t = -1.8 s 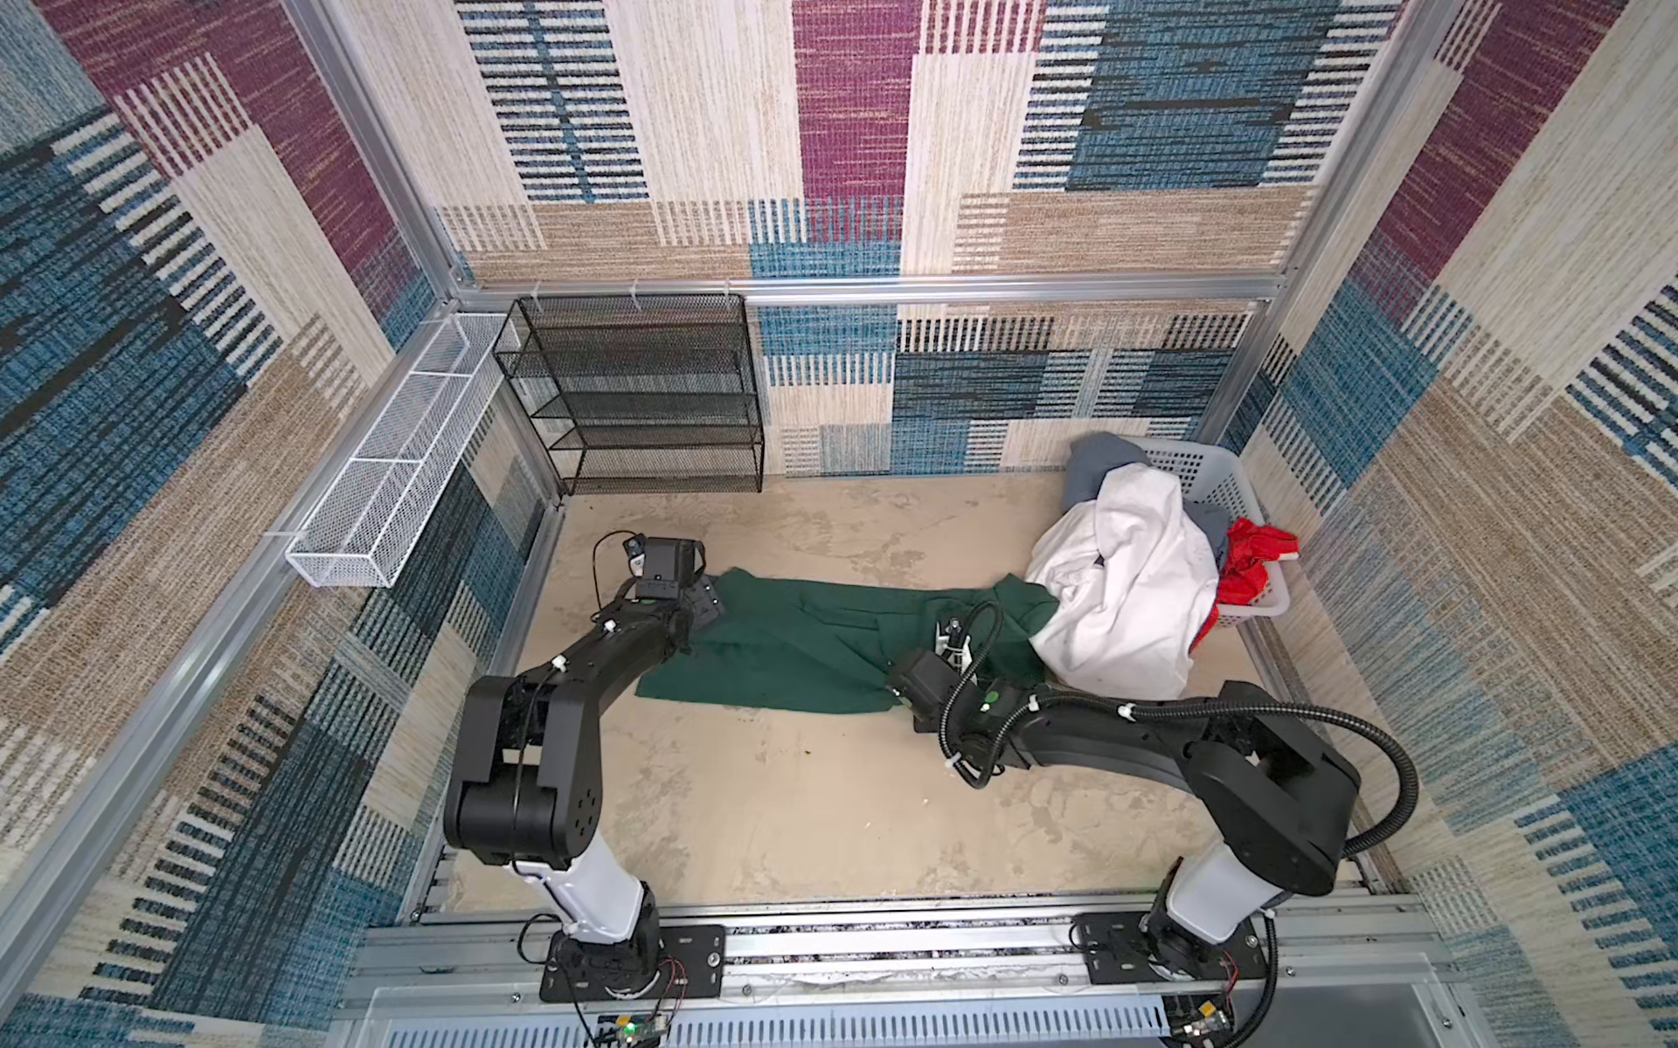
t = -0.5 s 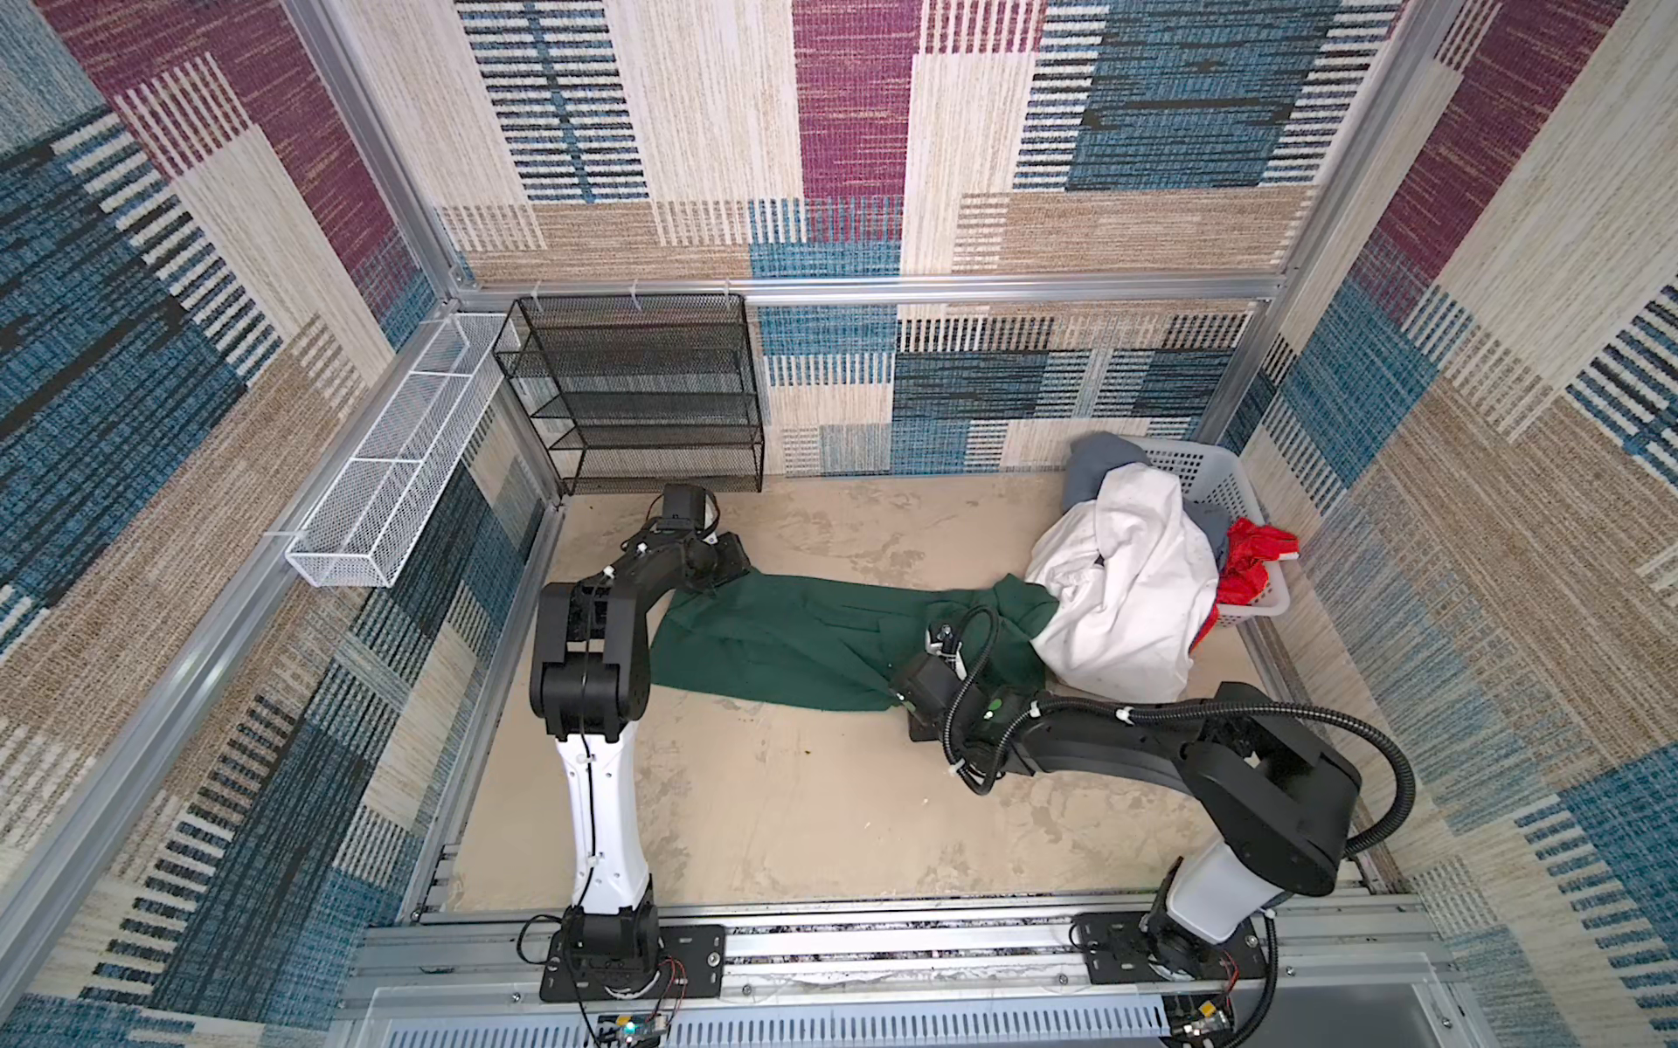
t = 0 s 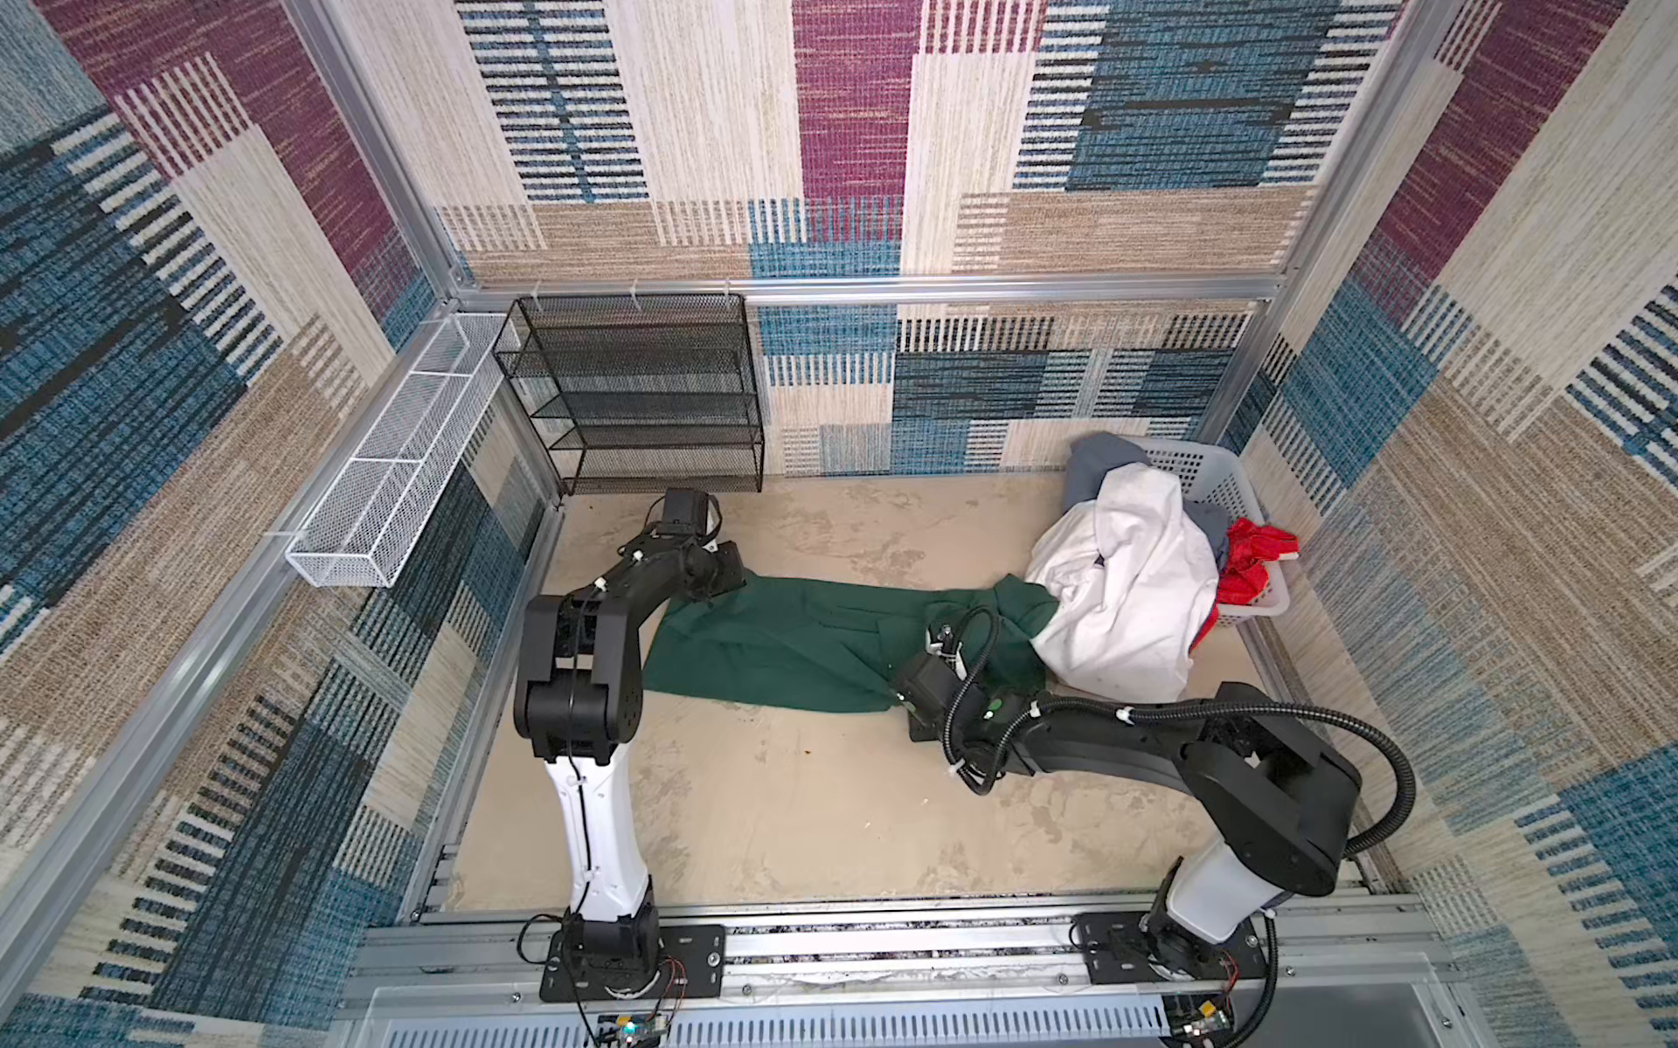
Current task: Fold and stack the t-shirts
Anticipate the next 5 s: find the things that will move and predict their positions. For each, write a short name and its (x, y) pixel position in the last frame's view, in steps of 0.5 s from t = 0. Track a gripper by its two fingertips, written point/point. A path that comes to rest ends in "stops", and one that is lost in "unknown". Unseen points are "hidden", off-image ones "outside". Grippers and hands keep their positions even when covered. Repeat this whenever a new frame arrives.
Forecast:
dark green t-shirt: (839, 642) (839, 642) (839, 642) (839, 642) (845, 630) (853, 616) (848, 603) (846, 597) (844, 597) (842, 621) (840, 645)
left gripper: (747, 574)/(726, 592) (739, 571)/(724, 584) (747, 571)/(737, 579) (747, 571)/(739, 577) (728, 549)/(720, 554) (705, 522)/(697, 527) (705, 499)/(697, 504) (705, 507)/(697, 512) stops
right gripper: (894, 684)/(905, 702) (894, 684)/(905, 702) (894, 684)/(902, 697) (892, 679)/(900, 690) (908, 614)/(915, 623) (929, 532)/(935, 541) (927, 488)/(932, 496) (941, 477)/(946, 485) (947, 469)/(953, 476) (924, 468)/(930, 474) (901, 467)/(908, 472)

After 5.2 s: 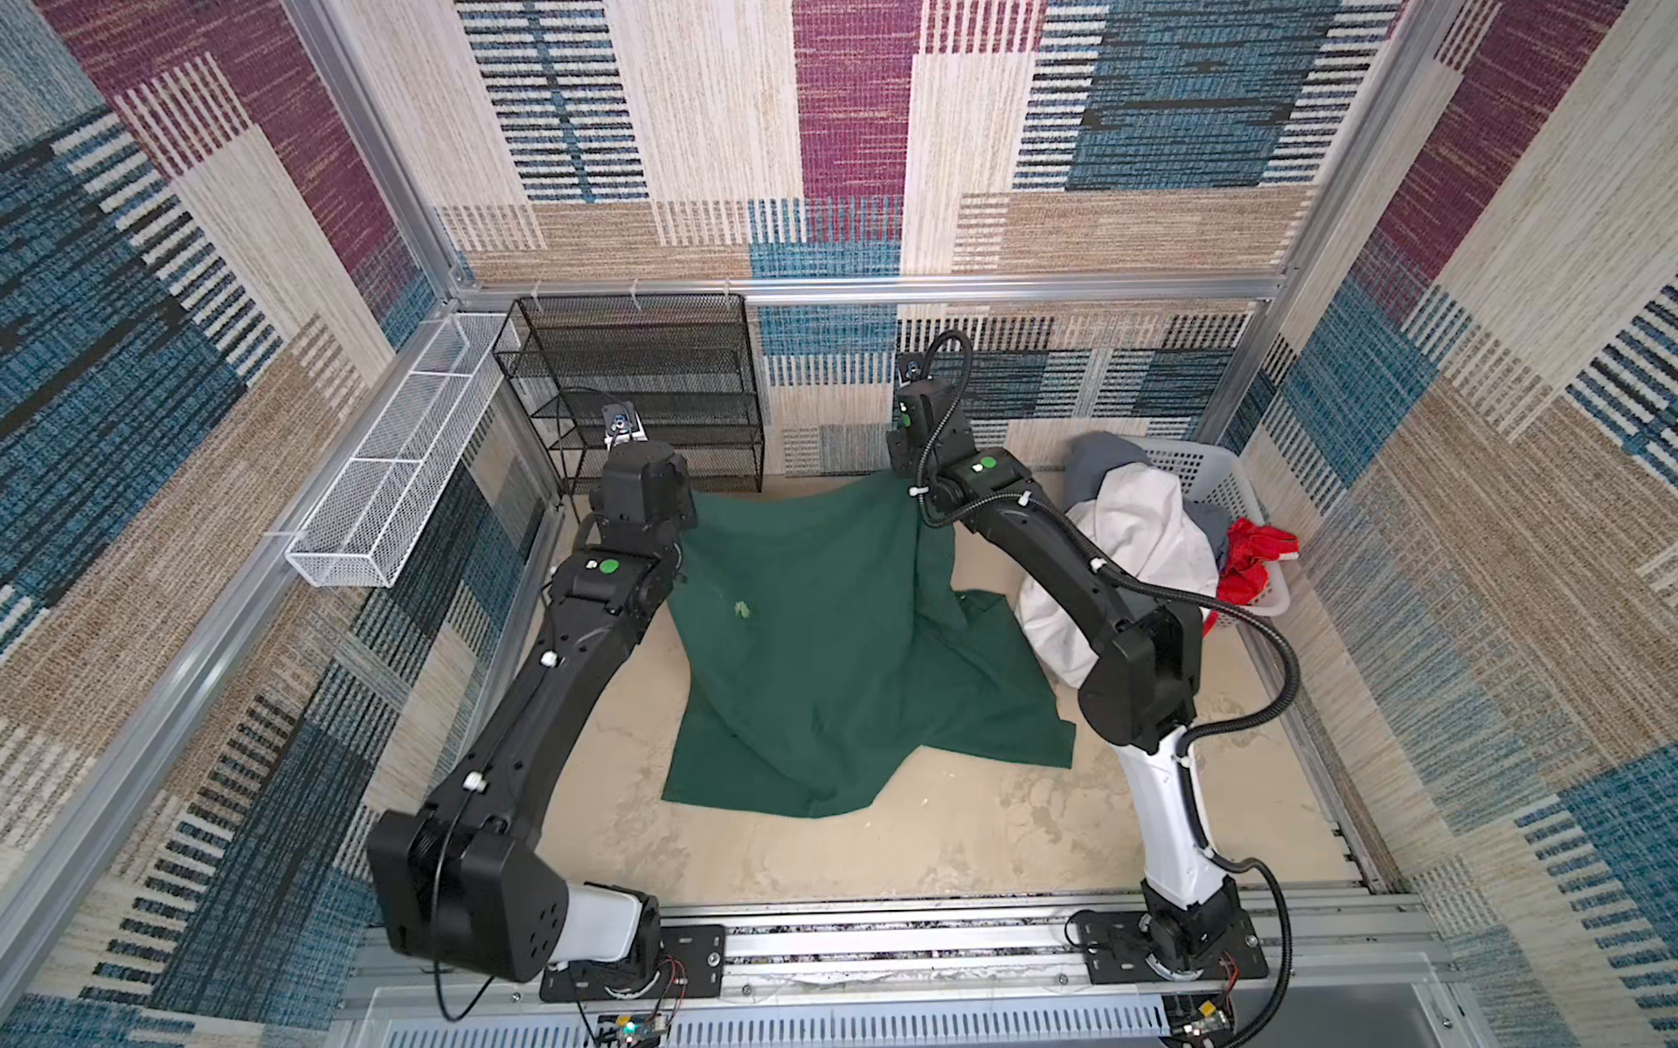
left gripper: (692, 514)/(684, 519) (701, 505)/(691, 510) (709, 505)/(692, 515) (706, 508)/(685, 519) (700, 512)/(676, 522) (694, 514)/(669, 524) (696, 515)/(672, 525) (697, 517)/(674, 528) (695, 526)/(671, 537) (691, 538)/(665, 549) (689, 540)/(663, 551)
right gripper: (891, 466)/(899, 472) (894, 466)/(910, 480) (919, 544)/(933, 572) (929, 543)/(941, 567) (934, 518)/(945, 532) (949, 509)/(958, 520) (938, 568)/(952, 591) (926, 666)/(938, 687) (926, 707)/(937, 727) (912, 703)/(927, 734) (903, 588)/(917, 616)

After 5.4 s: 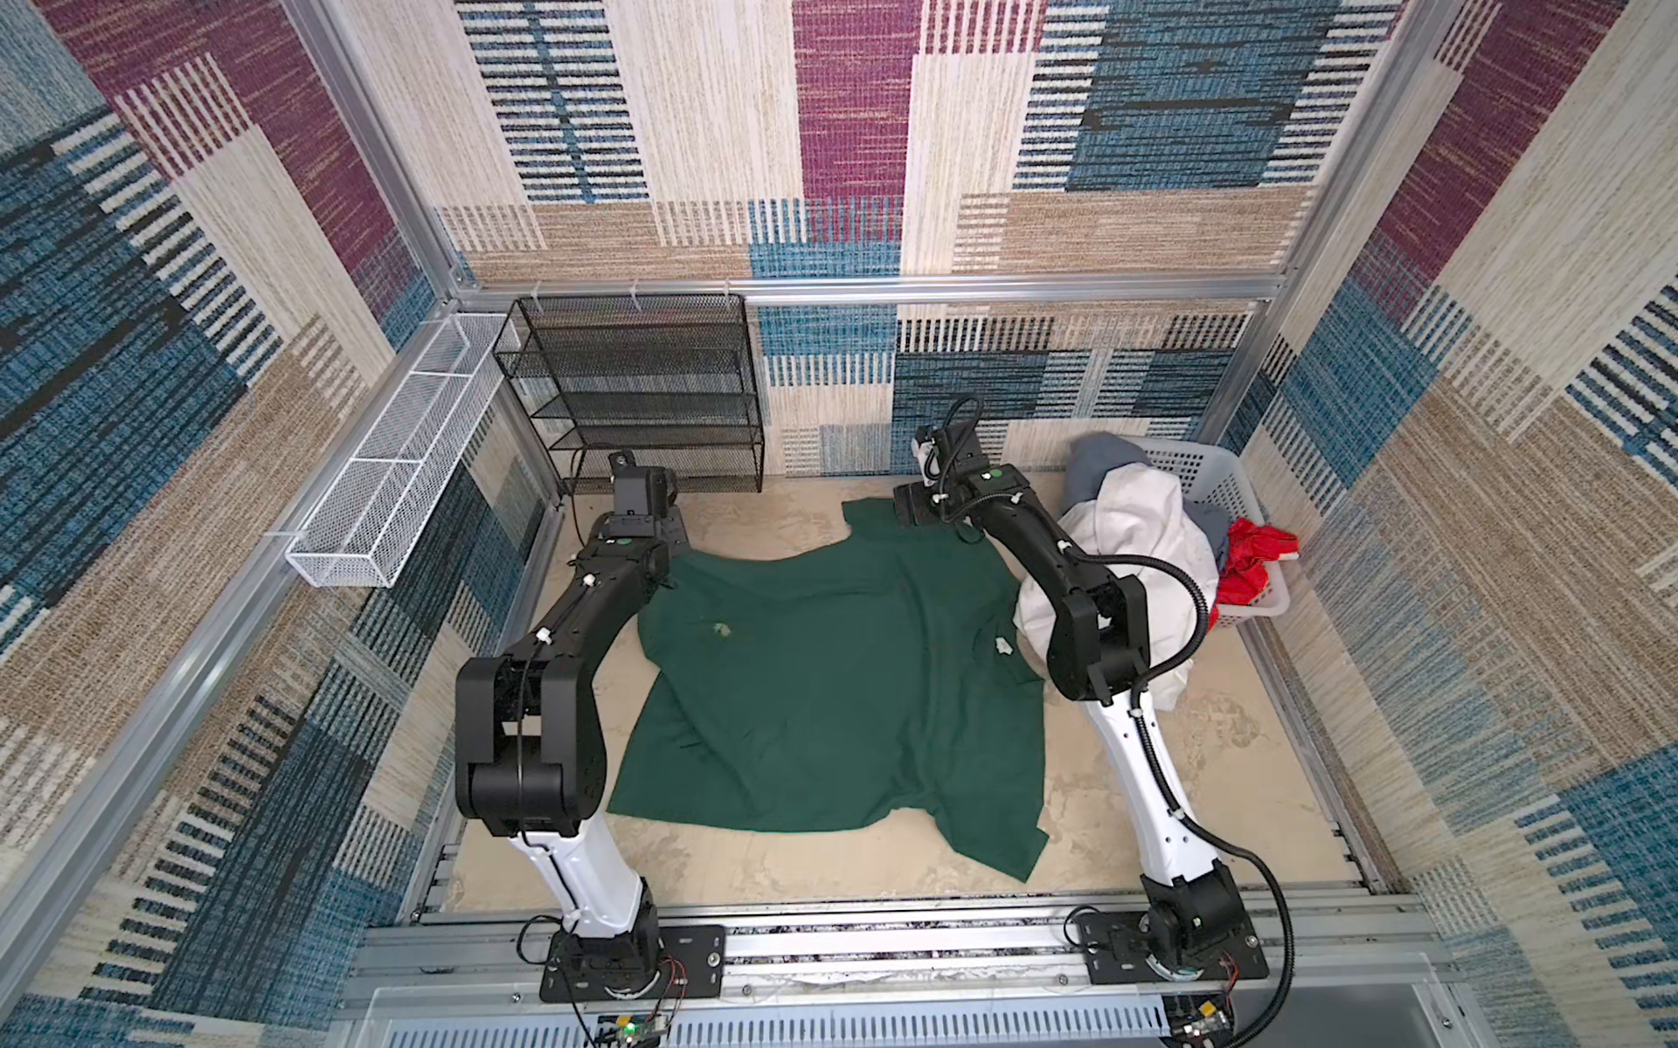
left gripper: (687, 542)/(661, 553) (691, 542)/(668, 551) (687, 538)/(673, 544) (685, 529)/(675, 534) (686, 527)/(676, 533) (684, 556)/(674, 562) (682, 584)/(671, 592) (675, 595)/(659, 607) (669, 605)/(648, 621) (674, 617)/(649, 637) (681, 618)/(652, 639)
right gripper: (897, 495)/(910, 521) (912, 509)/(923, 533) (921, 514)/(930, 530) (937, 514)/(945, 524) (954, 518)/(962, 528) (968, 551)/(975, 563) (981, 584)/(989, 597) (974, 565)/(985, 586) (968, 545)/(981, 574) (891, 540)/(902, 570) (880, 553)/(888, 573)

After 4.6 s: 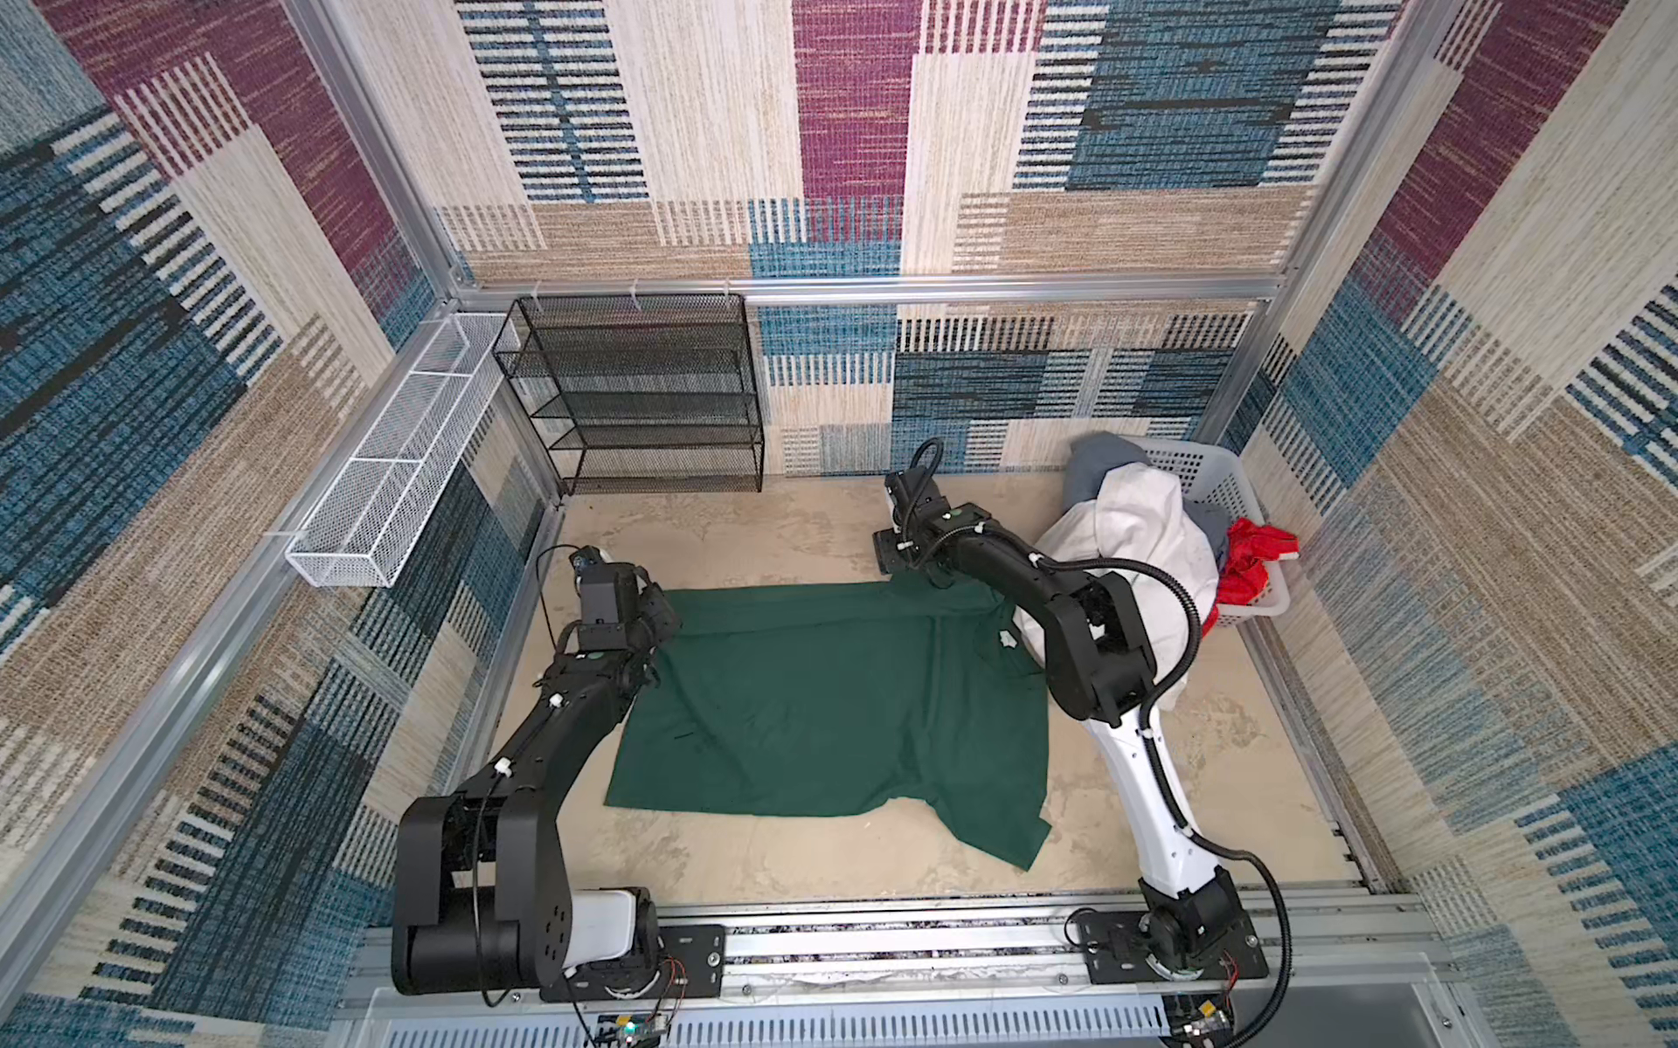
right gripper: (876, 542)/(886, 571) (881, 555)/(889, 574) (892, 558)/(900, 569) (881, 623)/(891, 634) (897, 593)/(908, 618) (921, 580)/(933, 605) (931, 582)/(944, 606) (928, 589)/(941, 610) (924, 598)/(937, 615) (931, 600)/(944, 616) (933, 618)/(947, 634)

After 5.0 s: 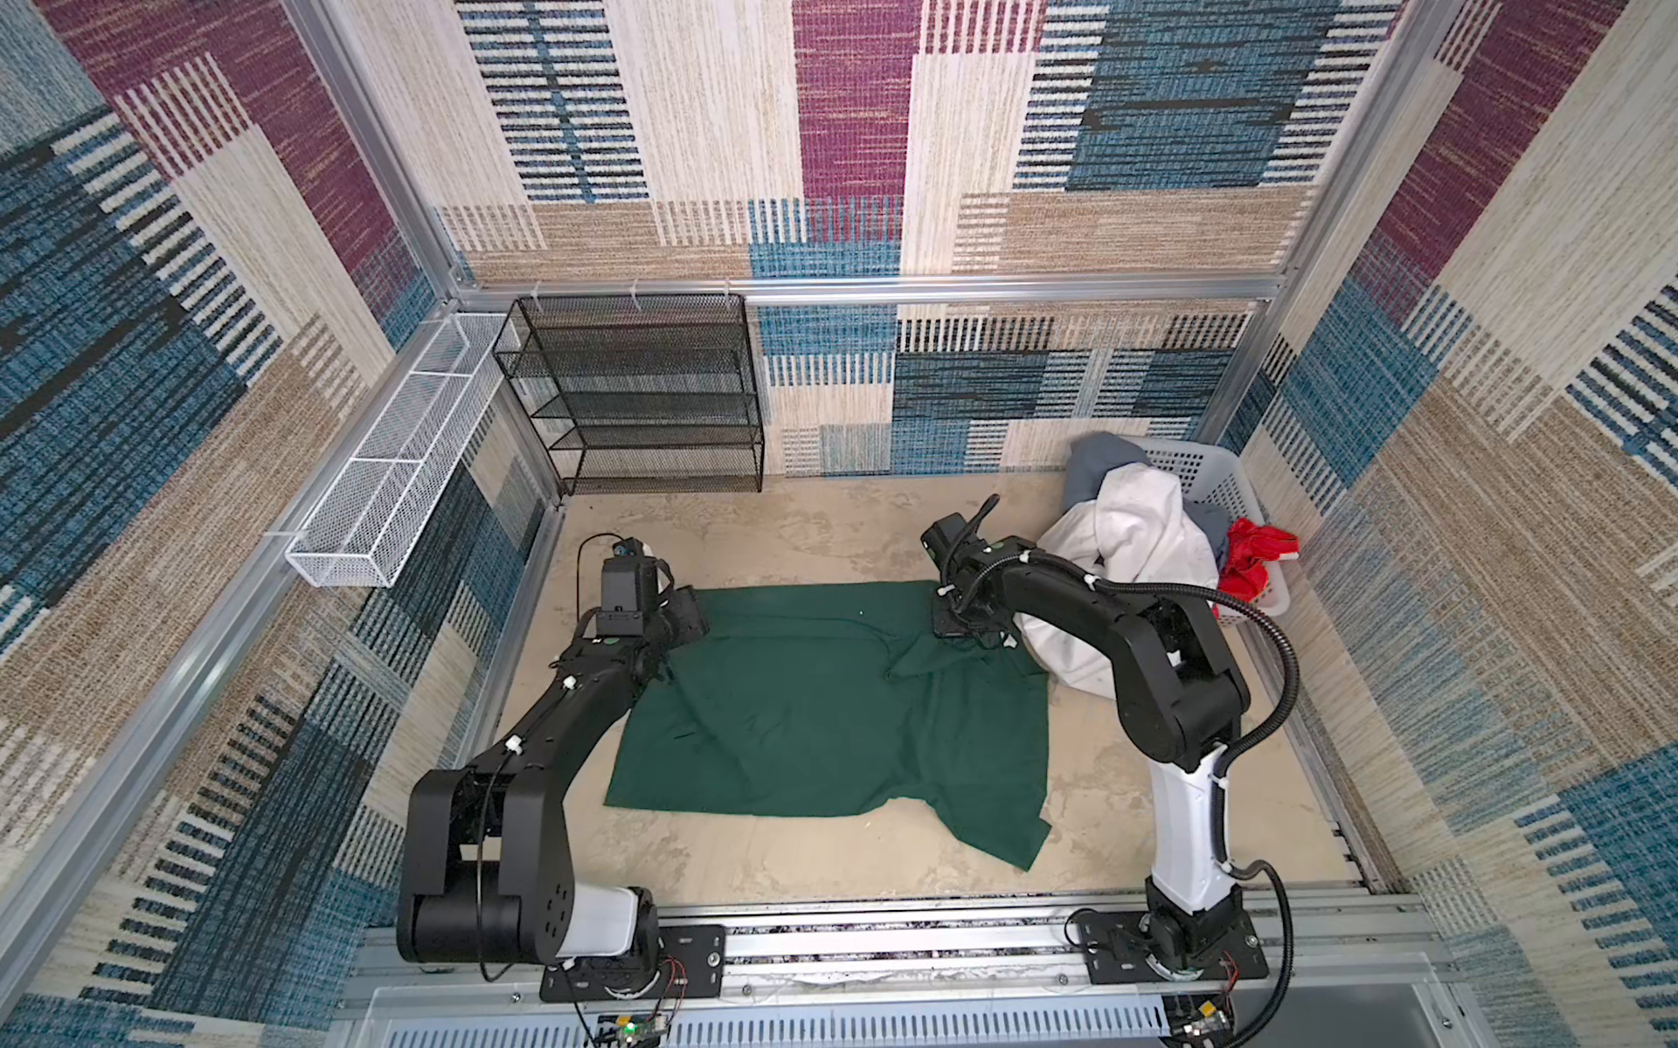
dark green t-shirt: (844, 707) (844, 707) (844, 707) (844, 707) (844, 706) (844, 701) (838, 676) stops
left gripper: (705, 624)/(679, 645) (705, 624)/(679, 645) (703, 624)/(677, 645) (711, 636)/(683, 660) (713, 673)/(685, 700) (689, 694)/(662, 726) (667, 692)/(643, 730) (672, 693)/(644, 728) (672, 726)/(643, 768) (680, 732)/(649, 780) (666, 734)/(648, 778)
right gripper: (933, 618)/(947, 634) (954, 637)/(968, 652) (973, 670)/(983, 692) (984, 668)/(992, 696) (976, 639)/(984, 670) (933, 605)/(940, 629) (899, 569)/(907, 588) (919, 533)/(927, 558) (970, 594)/(978, 626) (997, 665)/(999, 697) (996, 689)/(999, 720)

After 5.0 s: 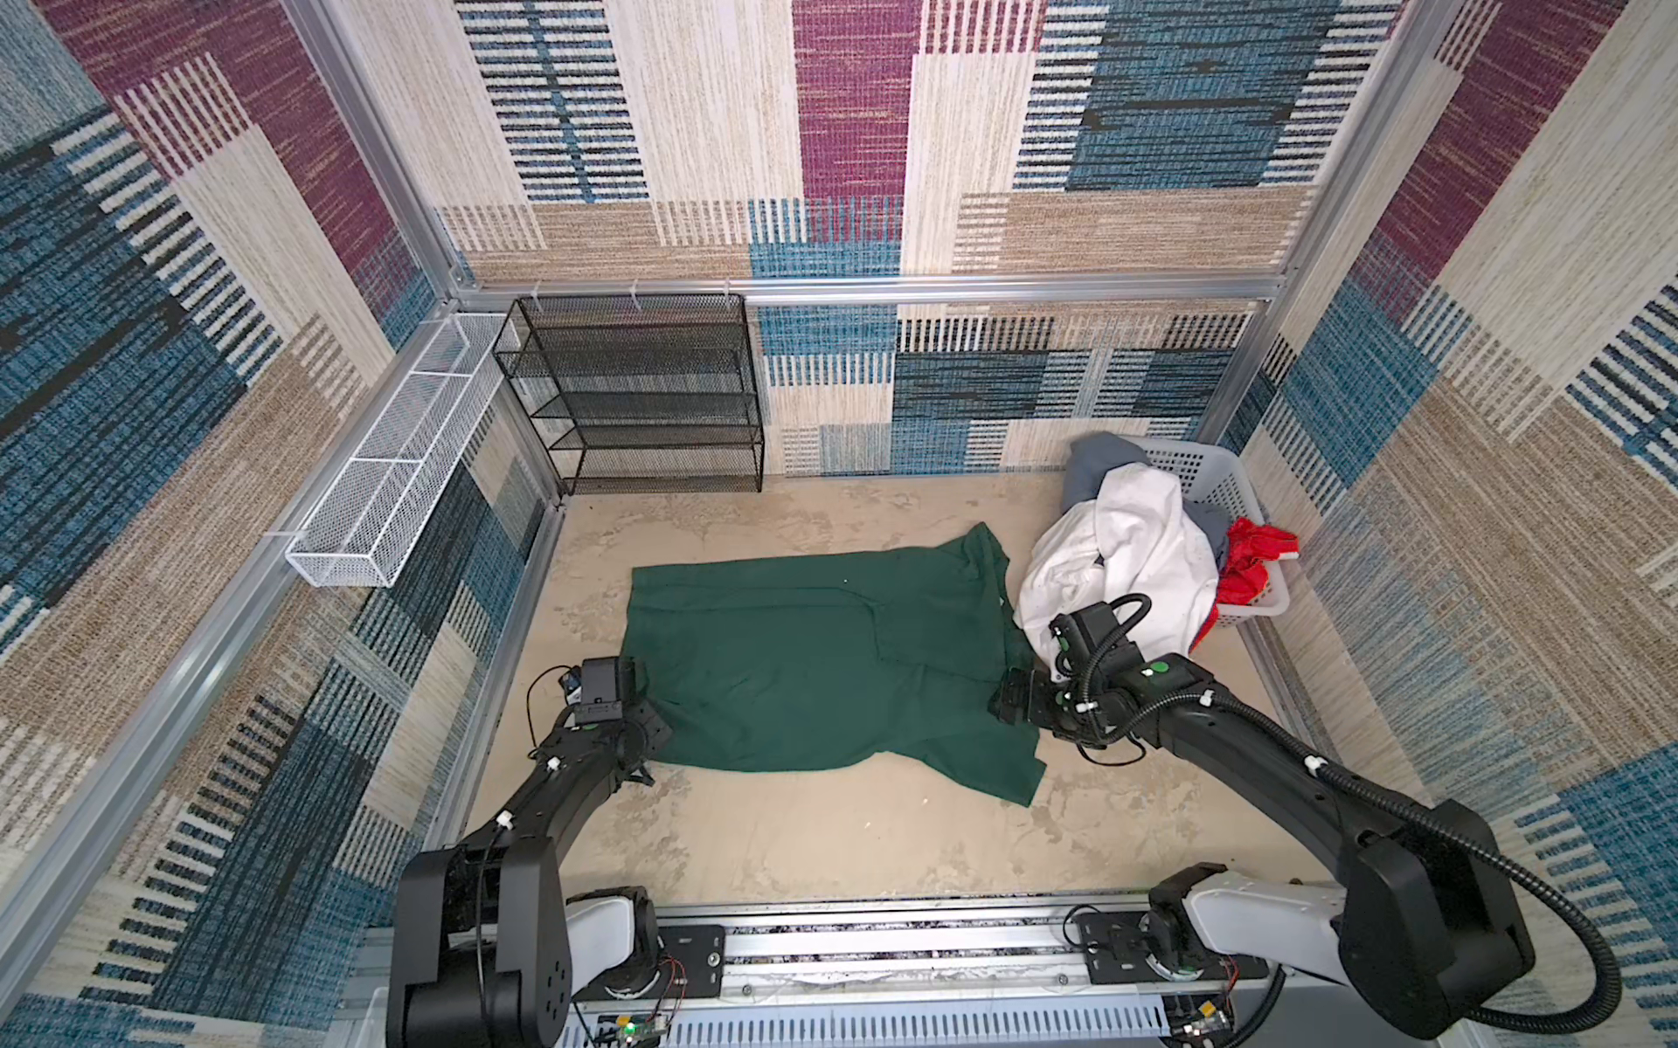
left gripper: (666, 734)/(648, 778) (671, 741)/(653, 768) (669, 734)/(658, 749) (666, 729)/(657, 742) (664, 724)/(656, 735) (661, 720)/(653, 731) (653, 720)/(646, 730) (656, 702)/(648, 713) (659, 674)/(647, 691) (664, 653)/(644, 686) (678, 645)/(650, 682)
right gripper: (996, 689)/(999, 720) (994, 697)/(999, 726) (1004, 755)/(1009, 773) (996, 738)/(1001, 754) (988, 722)/(993, 736) (973, 668)/(978, 681) (985, 664)/(990, 678) (979, 623)/(984, 636) (971, 596)/(977, 611) (965, 588)/(970, 614) (923, 649)/(930, 681)

